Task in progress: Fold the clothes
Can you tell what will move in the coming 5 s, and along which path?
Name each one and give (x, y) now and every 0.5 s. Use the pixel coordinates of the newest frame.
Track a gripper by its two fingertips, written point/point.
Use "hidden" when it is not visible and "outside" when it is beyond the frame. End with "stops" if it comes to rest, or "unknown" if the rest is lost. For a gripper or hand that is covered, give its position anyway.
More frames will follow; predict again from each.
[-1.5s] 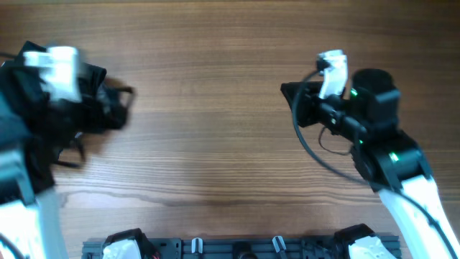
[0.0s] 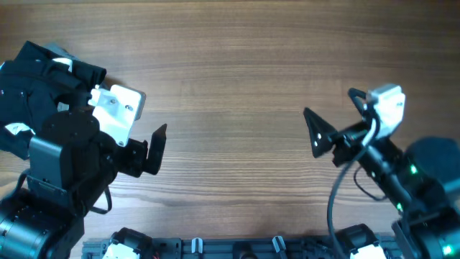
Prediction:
robot's left gripper: (113, 108)/(163, 127) (113, 108)/(163, 127) (113, 108)/(163, 127) (113, 108)/(163, 127) (113, 108)/(163, 127) (58, 134)/(117, 140) (77, 132)/(131, 136) (124, 132)/(166, 144) (139, 133)/(176, 146) stops
robot's right gripper: (303, 116)/(348, 96) (301, 157)/(342, 135) (290, 153)/(326, 135) stops

